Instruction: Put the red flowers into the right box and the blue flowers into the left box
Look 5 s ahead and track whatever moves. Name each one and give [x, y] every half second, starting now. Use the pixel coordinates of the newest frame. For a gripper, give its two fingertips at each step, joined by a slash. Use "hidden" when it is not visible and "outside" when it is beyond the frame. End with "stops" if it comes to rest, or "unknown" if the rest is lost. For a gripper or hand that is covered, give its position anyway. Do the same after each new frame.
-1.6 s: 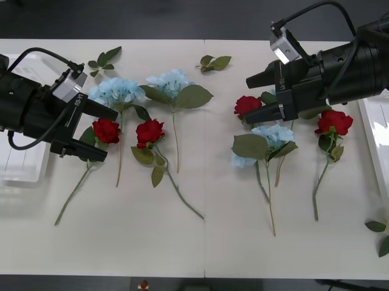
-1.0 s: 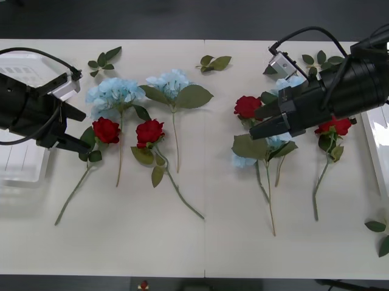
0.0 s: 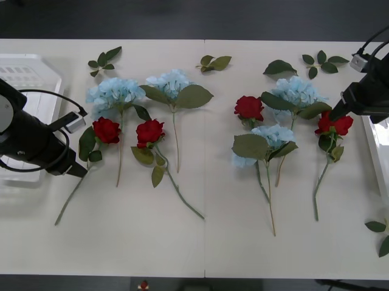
red rose: [92, 158] [92, 158] [92, 158] [92, 158] [93, 157] [96, 156] [92, 131] [104, 124] [154, 105] [223, 85] [255, 68]
red rose: [331, 152] [331, 152] [331, 152] [331, 152] [332, 151] [333, 150] [346, 124] [387, 88] hidden hidden hidden
robot's left gripper: [84, 172]/[65, 155] [92, 177]/[69, 165] [103, 181]/[82, 166] [106, 176]/[85, 160] [105, 177]/[84, 163] [97, 172]/[95, 170] [86, 144]/[86, 144] [94, 144]/[94, 144] [141, 125]/[141, 125] [221, 117]/[221, 117] [248, 98]/[248, 98]
robot's right gripper: [333, 119]/[370, 120] [330, 136]/[364, 136] [319, 145]/[351, 142] [317, 150]/[348, 149] [318, 157]/[344, 155] [329, 155]/[330, 155] [332, 131]/[333, 131] outside outside outside outside

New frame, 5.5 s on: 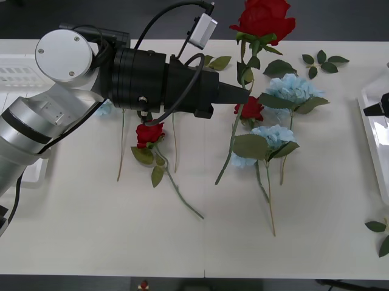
red rose: [254, 64] [254, 64] [254, 64] [254, 64] [254, 64] [254, 64] [254, 64] [255, 66] [255, 71] [263, 69] [318, 71]
robot's left gripper: [247, 96]/[247, 95] [247, 96]/[247, 95] [247, 96]/[247, 95] [247, 96]/[247, 95] [247, 96]/[247, 95] [247, 96]/[247, 95] [247, 96]/[247, 95] [247, 96]/[247, 95] [253, 100]/[242, 92] [251, 100]/[235, 91] [202, 87]/[188, 77]
robot's right gripper: [366, 109]/outside [319, 103]/[330, 94] [300, 130]/[299, 119] [254, 137]/[253, 128] [232, 132]/[234, 125] [223, 133]/[225, 130] [212, 133]/[214, 132] [211, 132]/[211, 132] [212, 131]/[212, 131] [224, 130]/[225, 130] [297, 125]/[297, 125]

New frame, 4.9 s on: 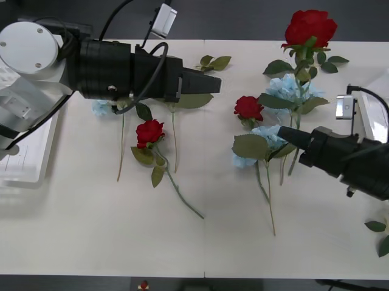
red rose: [306, 70] [369, 76] hidden hidden hidden hidden hidden hidden hidden hidden hidden
blue hydrangea: [120, 112] [120, 112] [120, 112] [120, 112] [120, 112] [120, 112] [120, 112] [120, 112] [123, 112] [123, 82] [77, 44]
robot's left gripper: [216, 84]/[202, 76] [163, 97]/[142, 85] [132, 110]/[103, 103] [116, 116]/[86, 109] [130, 126]/[101, 118] [131, 131]/[102, 122] [132, 136]/[104, 126] [135, 138]/[111, 129] [123, 133]/[123, 133] [120, 107]/[120, 107] [77, 74]/[77, 73]
robot's right gripper: [281, 129]/[281, 129] [358, 130]/[358, 130] outside outside outside outside outside [340, 114]/[372, 110] [293, 115]/[322, 114] [277, 118]/[304, 118] [275, 120]/[300, 121]

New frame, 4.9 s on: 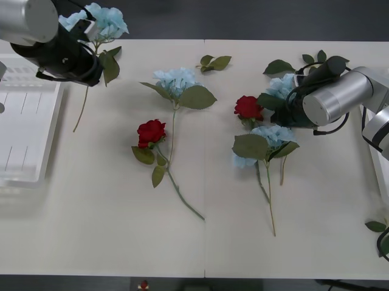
blue hydrangea: [95, 47] [6, 30] hidden hidden [6, 101] [11, 104] [15, 107] stops
blue hydrangea: [292, 113] [292, 113] [296, 108] [305, 91] [295, 65] [243, 52] [191, 39] [158, 26] [159, 18] stops
robot's left gripper: [92, 79]/[92, 78] outside outside outside outside [11, 128]/outside [5, 96]/outside [30, 87]/[26, 78] [101, 93]/[107, 87] [148, 98]/[153, 92] [156, 96]/[156, 96]
robot's right gripper: [274, 119]/[300, 120] [283, 119]/[290, 119] [288, 119]/[288, 119] [320, 101]/[320, 101] [298, 71]/[298, 71] [234, 35]/[235, 35] [169, 39]/[170, 39] [154, 31]/[154, 31] [154, 19]/[154, 19] [150, 19]/[150, 19] [150, 19]/[150, 19]

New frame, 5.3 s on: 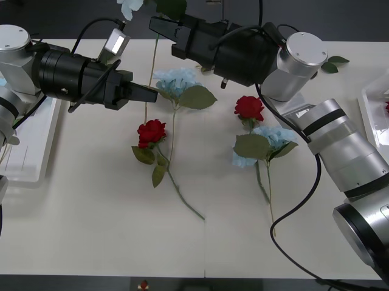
blue hydrangea: [157, 17] [158, 13] [128, 10] [65, 8] [18, 17] [3, 47] [2, 82] [6, 96] [6, 101] stops
blue hydrangea: [265, 162] [265, 162] [265, 162] [265, 162] [265, 162] [265, 162] [265, 162] [265, 162] [265, 162] [263, 155] [259, 136]
robot's left gripper: [156, 96]/[156, 96] [156, 96]/[156, 96] [135, 92]/[135, 92] [41, 69]/[41, 69] outside outside outside outside outside outside [49, 125]/[29, 118]
robot's right gripper: [150, 19]/[150, 19] [145, 15]/[159, 17] [143, 13]/[162, 16] [173, 47]/[187, 39] [227, 98]/[236, 86] [250, 139]/[270, 119] [267, 175]/[295, 157] [255, 179]/[284, 166] [253, 180]/[282, 170] [261, 175]/[268, 173] [256, 171]/[256, 171]

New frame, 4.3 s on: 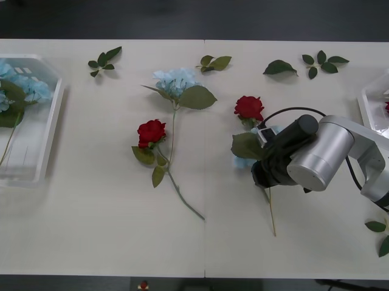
blue hydrangea: [265, 162] [261, 144] [257, 125] [238, 61] [223, 37] [209, 24] [203, 18] [202, 17] [202, 16] [202, 17] [204, 20]
robot's left gripper: outside [11, 109]/outside [86, 129]/[63, 120] [131, 146]/[99, 145] [156, 145]/[133, 136] [142, 128]/[133, 115] [144, 123]/[138, 109] [172, 124]/[164, 111] [190, 113]/[182, 102] [188, 107]/[188, 107] [188, 107]/[188, 107]
robot's right gripper: [256, 177]/[273, 172] [262, 173]/[263, 172] [254, 138]/[255, 138] [230, 81]/[231, 81] [195, 40]/[195, 40] [187, 27]/[187, 27] [186, 26]/[187, 26] [186, 24]/[186, 24] [186, 24]/[186, 24] [186, 23]/[186, 23] [185, 20]/[188, 23]

